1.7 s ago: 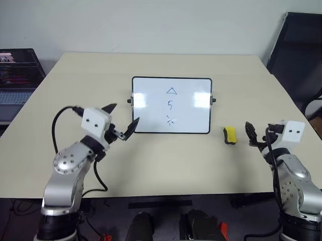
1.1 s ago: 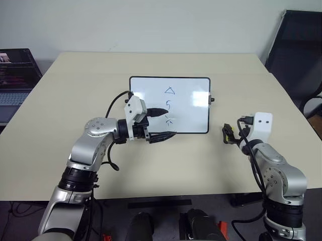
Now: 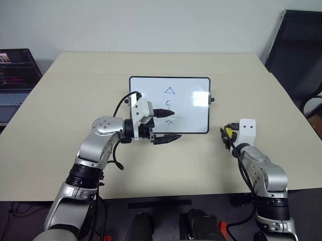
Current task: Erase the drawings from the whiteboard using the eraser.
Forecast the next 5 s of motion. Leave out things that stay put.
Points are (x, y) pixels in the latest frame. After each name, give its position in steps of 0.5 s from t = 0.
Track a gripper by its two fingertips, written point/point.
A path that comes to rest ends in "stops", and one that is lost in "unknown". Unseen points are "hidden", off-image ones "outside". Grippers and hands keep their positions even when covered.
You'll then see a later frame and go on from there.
yellow and black eraser: (229, 135) (213, 119) (193, 100) (173, 87) (169, 93) (172, 95) (177, 94) (177, 93) (174, 92) (177, 93) (184, 94)
left gripper: (175, 113)/(182, 136) (156, 109)/(168, 129) (134, 102)/(153, 119) (129, 97)/(149, 112) (129, 98)/(150, 112) (131, 98)/(151, 112) (133, 97)/(153, 112) (134, 97)/(154, 111) (135, 97)/(155, 111) (136, 98)/(156, 112) (132, 97)/(152, 111)
right gripper: (221, 129)/(234, 129) (204, 116)/(216, 114) (183, 100)/(195, 96) (166, 89)/(176, 83) (164, 95)/(174, 90) (167, 97)/(177, 91) (172, 97)/(181, 90) (172, 97)/(181, 89) (169, 96)/(177, 88) (172, 96)/(180, 89) (177, 96)/(187, 89)

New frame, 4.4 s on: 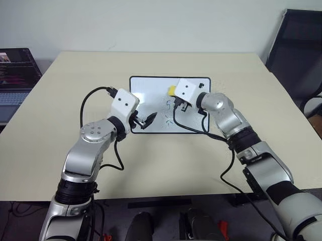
yellow and black eraser: (176, 92) (182, 93) (183, 93) (187, 104) (190, 116) (193, 127) (187, 119) (174, 98) (175, 102) (171, 105) (173, 105)
left gripper: (137, 98)/(157, 112) (133, 97)/(153, 111) (131, 97)/(151, 111) (130, 98)/(150, 112) (130, 99)/(148, 114) (127, 111)/(144, 126) (128, 121)/(143, 136) (131, 123)/(145, 138) (134, 122)/(149, 138) (136, 120)/(151, 136) (137, 120)/(151, 136)
right gripper: (171, 96)/(179, 88) (176, 96)/(185, 89) (175, 94)/(186, 89) (177, 105)/(188, 100) (179, 117)/(190, 111) (182, 128)/(194, 123) (177, 120)/(188, 115) (167, 101)/(177, 94) (170, 105)/(178, 98) (166, 108)/(174, 101) (168, 108)/(176, 101)

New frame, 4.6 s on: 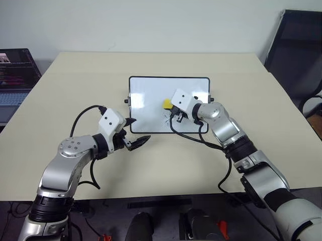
yellow and black eraser: (171, 105) (174, 104) (177, 103) (179, 102) (179, 111) (174, 113) (174, 113) (174, 122) (177, 121) (174, 110) (172, 115)
left gripper: (136, 119)/(151, 136) (137, 120)/(151, 136) (137, 121)/(151, 137) (135, 122)/(150, 138) (128, 127)/(142, 142) (124, 130)/(138, 145) (130, 128)/(144, 144) (135, 127)/(148, 144) (135, 127)/(148, 144) stops
right gripper: (166, 109)/(174, 101) (168, 108)/(177, 100) (171, 106)/(180, 99) (170, 104)/(181, 97) (170, 113)/(180, 106) (166, 115)/(176, 108) (169, 117)/(177, 109) (170, 126)/(176, 117) (173, 126)/(178, 116) (170, 114)/(172, 105) (168, 119)/(169, 109)

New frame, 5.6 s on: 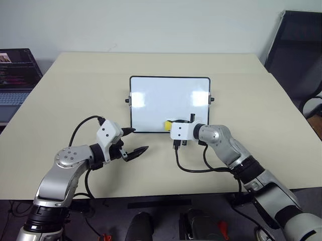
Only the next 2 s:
yellow and black eraser: (173, 126) (189, 120) (225, 129) (234, 131) (236, 134)
left gripper: (136, 130)/(149, 146) (140, 126)/(152, 143) (171, 125)/(177, 148) (189, 127)/(194, 151) (189, 129)/(194, 153)
right gripper: (169, 130)/(169, 120) (181, 122)/(191, 115) (216, 128)/(228, 124) (225, 128)/(239, 125) (224, 133)/(244, 129)

